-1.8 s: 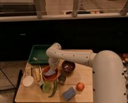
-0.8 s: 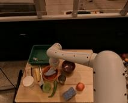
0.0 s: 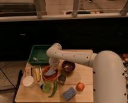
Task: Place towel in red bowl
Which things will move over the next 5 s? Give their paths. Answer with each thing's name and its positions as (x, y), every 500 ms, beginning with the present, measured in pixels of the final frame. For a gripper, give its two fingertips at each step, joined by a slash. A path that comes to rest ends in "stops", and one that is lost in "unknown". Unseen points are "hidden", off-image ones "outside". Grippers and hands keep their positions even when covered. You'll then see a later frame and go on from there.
gray-blue towel: (50, 72) (50, 72) (50, 72) (50, 72) (50, 72) (50, 72) (51, 72) (52, 72) (53, 71) stops
red bowl: (50, 73) (50, 73) (50, 73) (50, 73) (50, 73) (50, 73) (50, 73) (51, 72) (52, 71) stops
robot's right gripper: (54, 70)/(53, 70) (54, 70)/(53, 70) (54, 70)/(53, 70) (54, 70)/(53, 70) (54, 70)/(53, 70) (55, 71)/(52, 70) (59, 72)/(49, 68) (59, 72)/(48, 67) (59, 71)/(47, 67) (59, 70)/(47, 66) (60, 69)/(48, 64)

